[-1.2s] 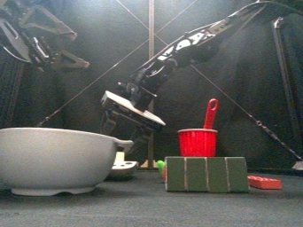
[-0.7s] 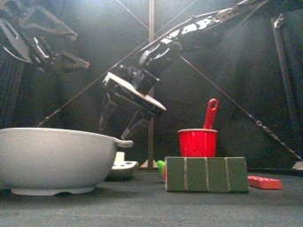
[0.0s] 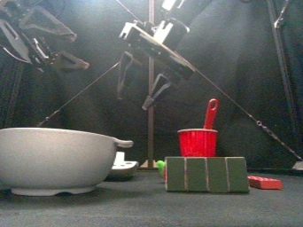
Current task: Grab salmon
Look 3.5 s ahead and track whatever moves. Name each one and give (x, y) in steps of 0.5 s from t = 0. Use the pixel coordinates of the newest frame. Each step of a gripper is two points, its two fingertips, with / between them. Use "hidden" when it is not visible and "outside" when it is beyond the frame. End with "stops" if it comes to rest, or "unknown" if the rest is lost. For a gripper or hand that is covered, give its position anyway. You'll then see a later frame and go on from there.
orange toy salmon piece: (264, 182) (264, 182) (264, 182) (264, 182) (264, 182) (265, 182) (270, 182) (270, 174)
right gripper: (120, 99)/(144, 109) (160, 107)/(186, 110) (197, 118)/(226, 120) (232, 143)/(262, 149) (246, 170)/(276, 175) (247, 181)/(276, 183) (252, 183)/(271, 183) (251, 176)/(264, 175)

